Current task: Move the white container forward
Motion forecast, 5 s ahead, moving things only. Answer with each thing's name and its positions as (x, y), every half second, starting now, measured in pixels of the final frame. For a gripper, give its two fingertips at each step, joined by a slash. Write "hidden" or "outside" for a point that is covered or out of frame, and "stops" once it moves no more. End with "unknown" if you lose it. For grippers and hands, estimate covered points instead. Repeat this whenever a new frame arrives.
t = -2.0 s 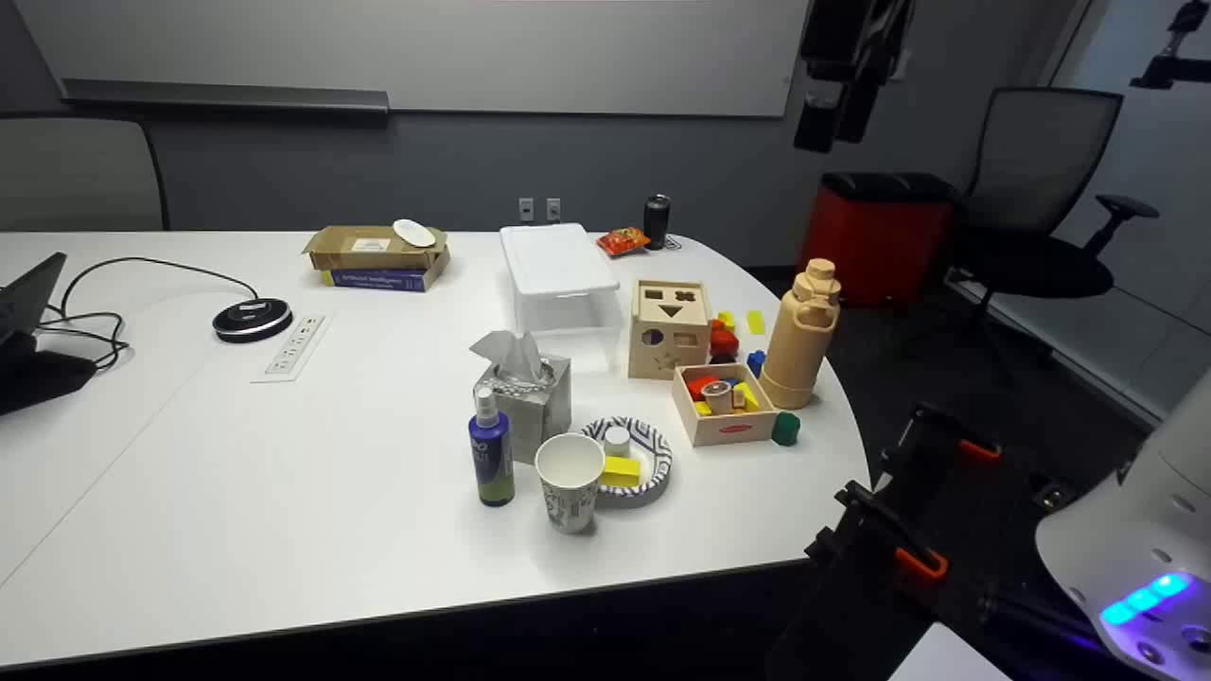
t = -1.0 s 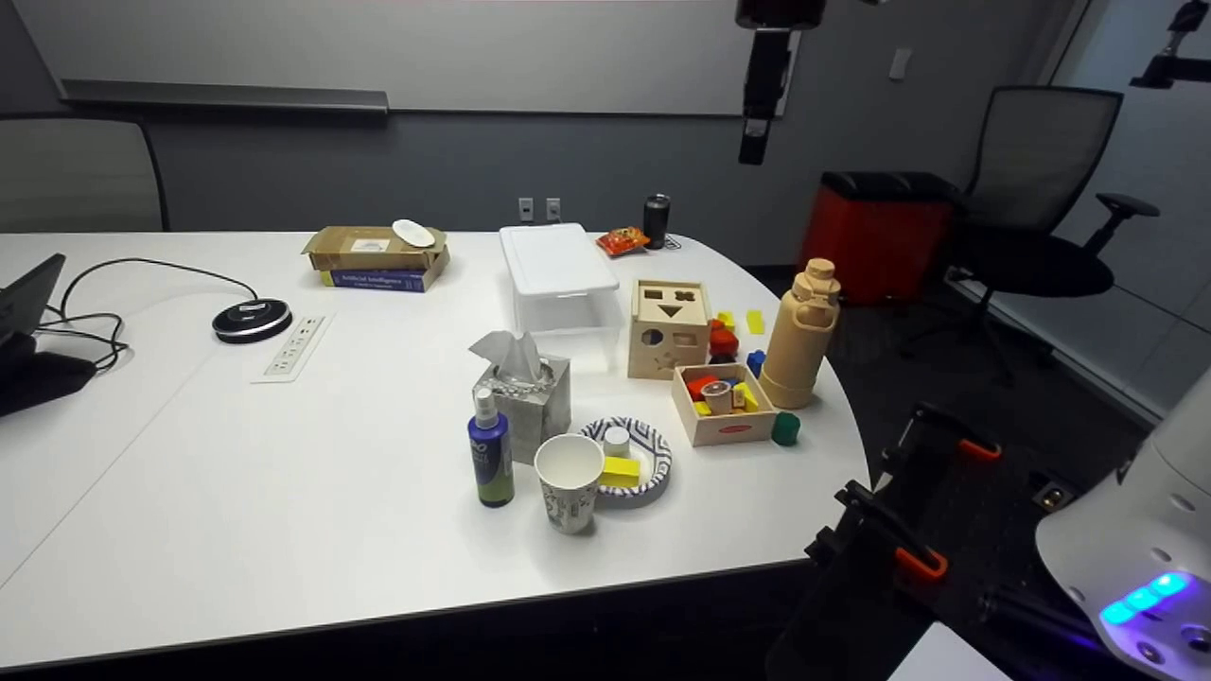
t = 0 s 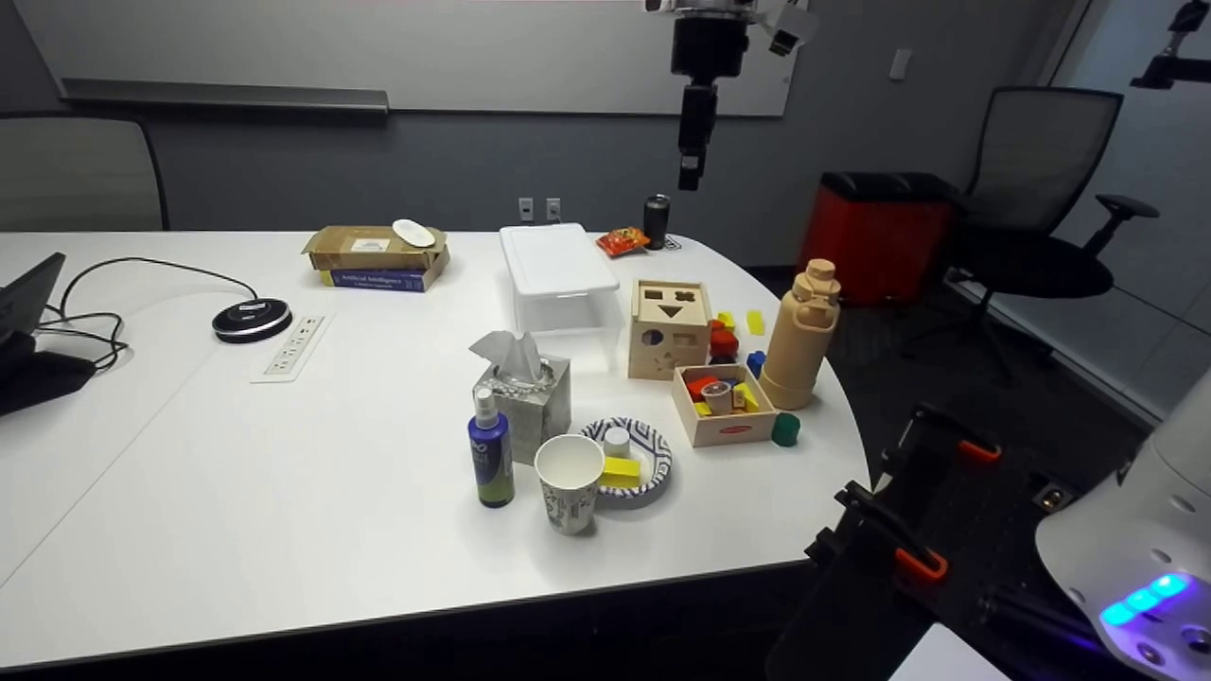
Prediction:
gripper: (692, 175)/(687, 189) (637, 170)/(632, 195) (601, 202)/(600, 229) (584, 232)/(587, 257) (577, 256)/(579, 280) (583, 273)/(584, 294) stops

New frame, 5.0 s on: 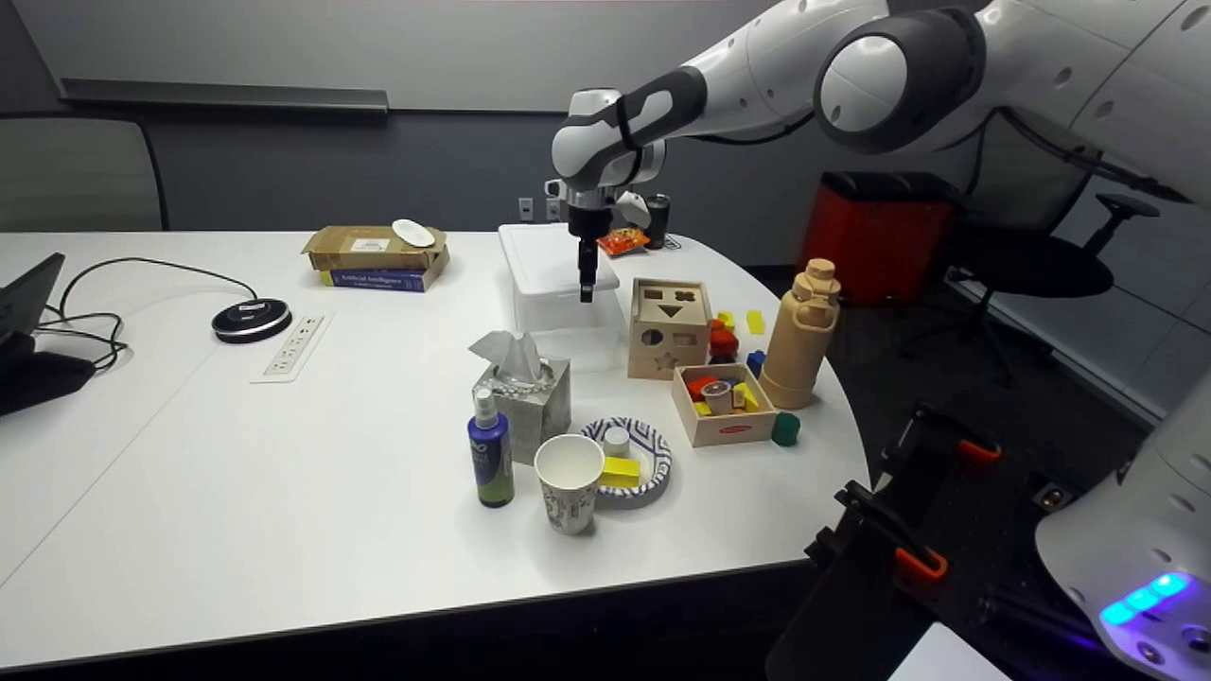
white lidded plastic container: (562, 293) (562, 297) (560, 301) (558, 305) (556, 309) (554, 316) (552, 322) (551, 328) stops
gripper: (586, 282)/(587, 300) (582, 291)/(583, 308) (576, 299)/(578, 315) (573, 307)/(576, 321) (569, 315)/(572, 328) (562, 327)/(566, 340) (552, 336)/(556, 348) (546, 348)/(552, 359) (553, 358)/(560, 368) (562, 361)/(572, 370) (556, 314)/(567, 322)

